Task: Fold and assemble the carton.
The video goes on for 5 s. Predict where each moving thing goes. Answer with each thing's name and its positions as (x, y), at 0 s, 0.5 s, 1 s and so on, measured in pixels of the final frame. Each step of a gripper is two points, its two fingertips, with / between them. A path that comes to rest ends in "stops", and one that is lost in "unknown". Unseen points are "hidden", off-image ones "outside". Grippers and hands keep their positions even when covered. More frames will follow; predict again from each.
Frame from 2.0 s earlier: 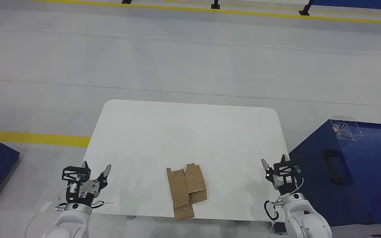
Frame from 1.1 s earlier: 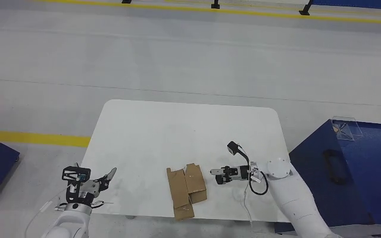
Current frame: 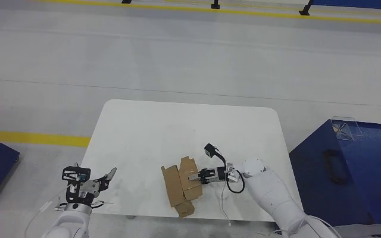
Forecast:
brown cardboard carton: (182, 186) (193, 173) (221, 159) (237, 153) (286, 148) (228, 122) (236, 128) (230, 139) (273, 115) (232, 159) (238, 169)
robot's right gripper: (188, 178)/(188, 179) (207, 173)/(207, 173) (238, 167)/(237, 166) (254, 155)/(254, 155) (259, 146)/(259, 147) (230, 136)/(230, 136) (261, 134)/(260, 134) (245, 151)/(244, 151) (276, 132)/(277, 131) (243, 169)/(243, 169) (254, 178)/(254, 178)

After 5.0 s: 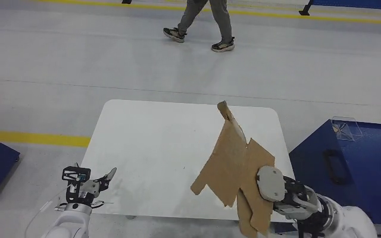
brown cardboard carton: (238, 169) (236, 133) (213, 148) (199, 159) (173, 188) (165, 195) (161, 196) (170, 163) (184, 160) (183, 162) (175, 156)
robot's left gripper: (78, 164)/(117, 169) (78, 164)/(117, 169) (78, 164)/(117, 169) (98, 164)/(128, 170) (143, 183)/(144, 183) (158, 193)/(156, 193) (158, 194)/(158, 194) (160, 161)/(159, 161) (174, 158)/(173, 158) (175, 161)/(174, 161) (169, 157)/(156, 156)
robot's right gripper: (254, 178)/(254, 178) (246, 149)/(246, 149) (224, 156)/(224, 156) (208, 166)/(208, 165) (182, 191)/(181, 191) (174, 196)/(174, 196) (180, 197)/(172, 196) (218, 188)/(212, 156) (202, 207)/(199, 171) (191, 193)/(189, 175) (186, 180)/(186, 179)

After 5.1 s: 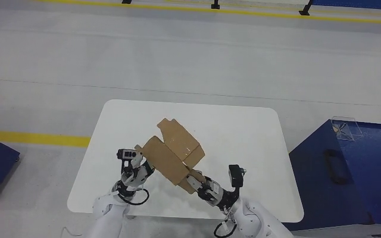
brown cardboard carton: (173, 154) (187, 176) (171, 188) (179, 185) (180, 181) (189, 168) (201, 157) (208, 153) (198, 157) (195, 159) (190, 153)
robot's left gripper: (161, 155)/(139, 154) (150, 139)/(121, 142) (182, 162)/(160, 168) (186, 165)/(165, 168) (186, 165)/(166, 167) (185, 161)/(170, 161) (169, 148)/(158, 156) (174, 153)/(179, 163) (174, 150)/(188, 160) (179, 152)/(191, 160) (188, 161)/(189, 161)
robot's right gripper: (187, 176)/(187, 175) (186, 185)/(186, 185) (190, 194)/(190, 194) (196, 189)/(196, 189) (195, 190)/(195, 190) (211, 175)/(211, 175) (223, 160)/(223, 159) (217, 160)/(218, 160) (208, 165)/(208, 165) (203, 166)/(203, 166) (200, 169)/(200, 168)

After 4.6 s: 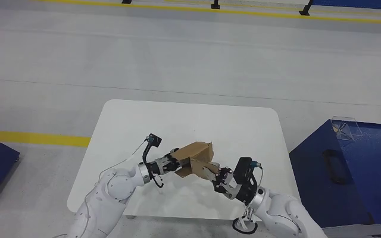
brown cardboard carton: (195, 159) (189, 152) (183, 145) (179, 142) (183, 151) (186, 161) (187, 161) (189, 166) (190, 160) (191, 154) (193, 155)
robot's left gripper: (181, 153)/(191, 159) (188, 161)/(188, 161) (187, 159)/(187, 159) (184, 149)/(184, 148) (193, 159)/(193, 159) (199, 167)/(199, 167) (199, 167)/(199, 166) (199, 166)/(199, 165) (197, 163)/(197, 163) (199, 159)/(199, 158) (202, 164)/(202, 164)
robot's right gripper: (202, 167)/(202, 167) (199, 169)/(200, 167) (216, 172)/(237, 142) (225, 174)/(251, 146) (226, 158)/(258, 136) (215, 154)/(246, 133) (211, 163)/(239, 142) (215, 160)/(244, 138) (216, 156)/(245, 138) (226, 147)/(255, 132) (218, 156)/(246, 138)

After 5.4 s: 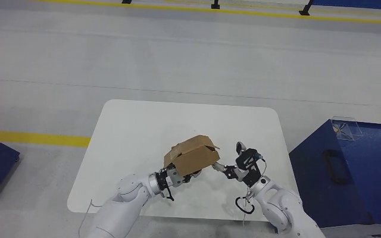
brown cardboard carton: (192, 155) (192, 155) (191, 153) (192, 155) (196, 160) (200, 164) (200, 166) (199, 167) (196, 165) (199, 168) (196, 170)
robot's left gripper: (202, 164)/(202, 163) (202, 163)/(201, 163) (201, 162)/(201, 162) (204, 170)/(204, 170) (207, 175)/(207, 174) (207, 174)/(207, 174) (208, 175)/(208, 175) (208, 178)/(208, 178) (205, 173)/(205, 173) (207, 175)/(207, 175) (207, 176)/(207, 176)
robot's right gripper: (212, 164)/(238, 144) (216, 159)/(244, 139) (216, 157)/(245, 137) (218, 153)/(248, 135) (214, 153)/(244, 132) (217, 153)/(246, 134) (215, 156)/(244, 137) (215, 152)/(244, 134) (228, 156)/(257, 140) (230, 147)/(261, 130) (211, 161)/(240, 137)

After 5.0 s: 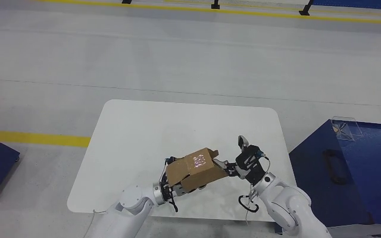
robot's left gripper: (207, 176)/(207, 176) (208, 177)/(208, 177) (207, 175)/(207, 174) (211, 177)/(210, 177) (209, 176)/(209, 176) (206, 171)/(206, 171) (204, 168)/(203, 168) (207, 172)/(206, 171) (207, 172)/(207, 172) (209, 175)/(209, 175) (210, 176)/(210, 176)
robot's right gripper: (211, 161)/(240, 137) (210, 160)/(237, 137) (220, 156)/(248, 134) (213, 163)/(240, 138) (218, 159)/(246, 136) (217, 167)/(244, 143) (225, 160)/(254, 138) (213, 164)/(242, 141) (217, 153)/(249, 132) (213, 152)/(244, 130) (207, 160)/(238, 136)

